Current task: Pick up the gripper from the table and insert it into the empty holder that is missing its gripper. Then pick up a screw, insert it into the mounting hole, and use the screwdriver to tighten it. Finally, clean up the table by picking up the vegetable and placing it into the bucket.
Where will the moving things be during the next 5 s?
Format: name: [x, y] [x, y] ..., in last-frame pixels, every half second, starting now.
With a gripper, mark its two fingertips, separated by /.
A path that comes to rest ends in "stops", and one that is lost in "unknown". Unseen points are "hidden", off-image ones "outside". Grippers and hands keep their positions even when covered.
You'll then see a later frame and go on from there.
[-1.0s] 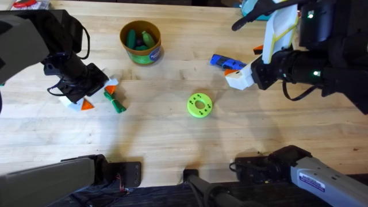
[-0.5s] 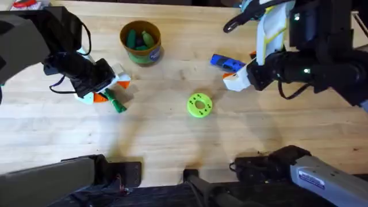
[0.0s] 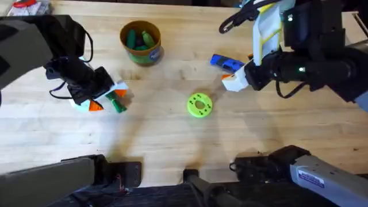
green toy vegetable bundle: [115, 102] [112, 106] [108, 53] [115, 41] [126, 40] [136, 38] stops
left gripper: [104, 109]/[122, 97] [111, 111]/[118, 106] [106, 56]/[113, 51] [103, 51]/[119, 48] [99, 58]/[127, 57] [96, 65]/[136, 67] [94, 65]/[136, 73] [92, 65]/[133, 73] [91, 64]/[131, 71] [89, 62]/[129, 68] [88, 60]/[126, 65]
right gripper: [222, 75]/[248, 56] [222, 75]/[248, 56] [222, 75]/[248, 56] [229, 68]/[259, 48] [238, 60]/[272, 38] [247, 51]/[286, 28] [250, 49]/[290, 25] [251, 50]/[291, 28] [251, 52]/[290, 32] [252, 56]/[289, 41] [253, 61]/[288, 50]

